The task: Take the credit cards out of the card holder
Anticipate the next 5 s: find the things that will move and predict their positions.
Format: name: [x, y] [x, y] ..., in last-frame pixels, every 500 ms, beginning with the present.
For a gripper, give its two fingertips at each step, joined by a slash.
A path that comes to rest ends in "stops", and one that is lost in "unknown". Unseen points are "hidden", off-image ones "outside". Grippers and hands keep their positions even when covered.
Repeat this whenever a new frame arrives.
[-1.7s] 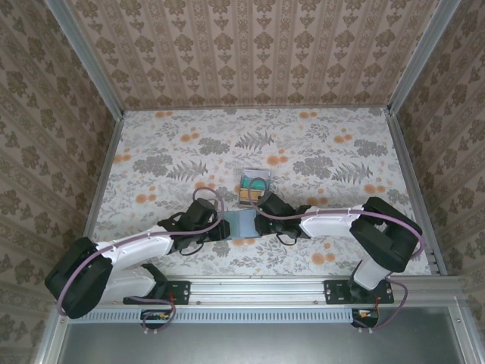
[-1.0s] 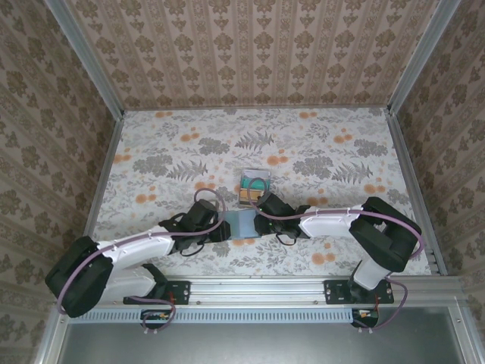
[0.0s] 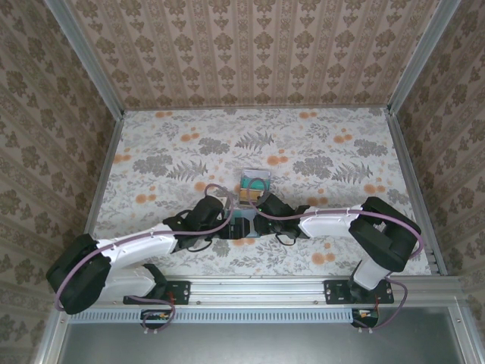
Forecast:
teal credit card: [235, 221] [233, 222] [230, 222] [230, 222] [230, 222] [234, 222] [246, 213] [255, 202] [251, 183] stops
robot's left gripper: [225, 226]/[247, 226] [218, 224]/[237, 223] [218, 226]/[226, 226] [216, 228]/[223, 227] [217, 228]/[223, 227] [217, 229]/[219, 228] [215, 229]/[217, 229] [207, 223]/[223, 222] [198, 223]/[219, 222] [192, 228]/[214, 226] [190, 229]/[212, 226]
robot's right gripper: [257, 224]/[261, 223] [257, 219]/[264, 218] [242, 219]/[246, 219] [234, 222]/[238, 222] [232, 222]/[235, 222] [237, 222]/[237, 222] [251, 219]/[251, 219] [259, 199]/[259, 199] [254, 183]/[254, 182] stops

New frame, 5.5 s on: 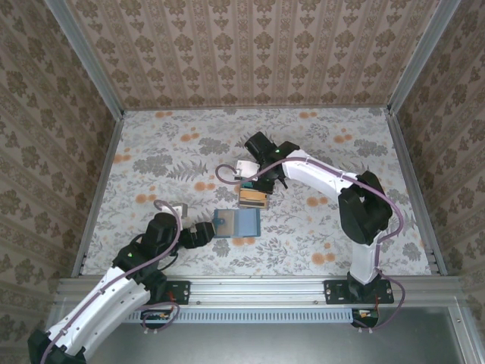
robot's left gripper: [189, 230]/[211, 227] [190, 230]/[211, 227] [200, 230]/[216, 228] [212, 233]/[224, 231] [215, 230]/[226, 229] [217, 230]/[227, 229] [221, 229]/[232, 228] [223, 228]/[234, 227] [215, 225]/[226, 224] [214, 228]/[226, 226] [213, 229]/[225, 228]
robot's right gripper: [258, 184]/[258, 183] [258, 181]/[262, 172] [254, 197]/[261, 193] [257, 221]/[262, 220] [258, 226]/[262, 225] [257, 225]/[260, 225] stops

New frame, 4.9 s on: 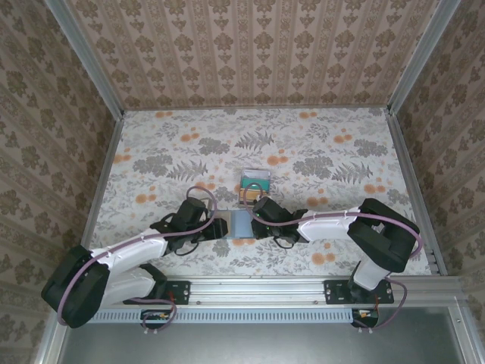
robot's left gripper: [213, 229]/[225, 227] [216, 229]/[229, 228] [219, 228]/[237, 227] [221, 227]/[242, 226] [213, 225]/[228, 223] [212, 226]/[219, 225] stops
robot's right gripper: [255, 226]/[258, 225] [255, 226]/[257, 225] [255, 226]/[257, 225] [254, 225]/[259, 224] [253, 215]/[259, 214] [235, 215]/[240, 215] [231, 222]/[235, 222] stops

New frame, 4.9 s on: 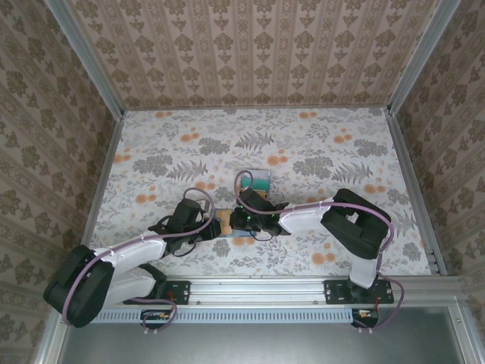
orange credit card: [224, 221] [229, 221] [230, 221] [228, 221] [238, 210] [248, 198] [251, 194] stops
robot's left gripper: [215, 228]/[219, 228] [214, 228]/[217, 228] [215, 229]/[215, 229] [215, 229]/[215, 229] [213, 230]/[214, 230] [200, 221]/[220, 218] [188, 221]/[210, 219] [186, 224]/[208, 221] stops
robot's right gripper: [231, 221]/[232, 221] [238, 221]/[238, 221] [237, 220]/[240, 221] [237, 220]/[237, 220] [256, 214]/[256, 214] [261, 198]/[261, 198] [253, 190]/[253, 190] [256, 192]/[256, 192] [255, 195]/[255, 194] [255, 194]/[256, 185] [265, 178]/[274, 169]

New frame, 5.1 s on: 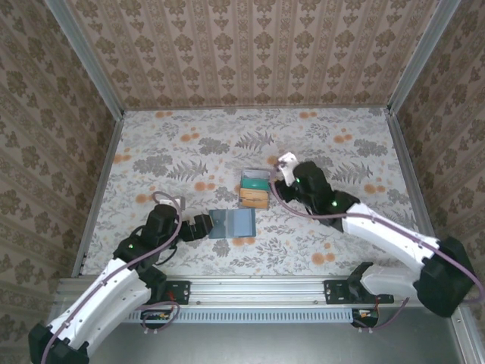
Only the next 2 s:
robot's left gripper: [185, 224]/[208, 220] [171, 205]/[197, 195] [127, 182]/[154, 172] [135, 185]/[161, 180] [141, 176]/[167, 173]
robot's right gripper: [272, 180]/[286, 171] [307, 180]/[336, 180] [329, 176]/[360, 180] [331, 171]/[359, 173] [330, 168]/[357, 170]

